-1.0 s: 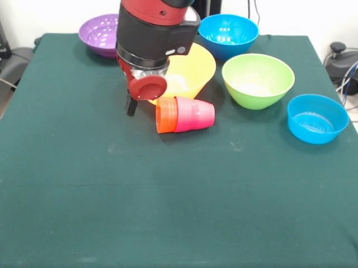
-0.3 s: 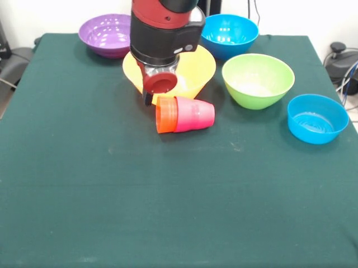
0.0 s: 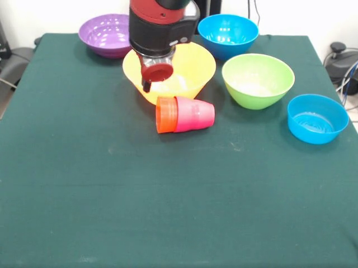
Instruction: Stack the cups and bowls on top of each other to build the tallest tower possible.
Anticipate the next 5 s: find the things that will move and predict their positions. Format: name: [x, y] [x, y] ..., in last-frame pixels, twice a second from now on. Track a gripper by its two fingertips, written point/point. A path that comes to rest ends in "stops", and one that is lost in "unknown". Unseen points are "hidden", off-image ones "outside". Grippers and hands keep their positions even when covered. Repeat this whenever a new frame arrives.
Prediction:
nested orange and pink cups: [185, 114] [185, 114] [187, 122] [187, 123] [186, 121] stops
gripper: [144, 89]/[144, 89] [132, 77]/[132, 77] [123, 78]/[123, 78] [125, 78]/[125, 78] [127, 79]/[127, 79] [122, 73]/[122, 73] [117, 69]/[117, 69] [120, 71]/[120, 71] [112, 83]/[112, 83] [117, 91]/[117, 91] [122, 93]/[122, 93]

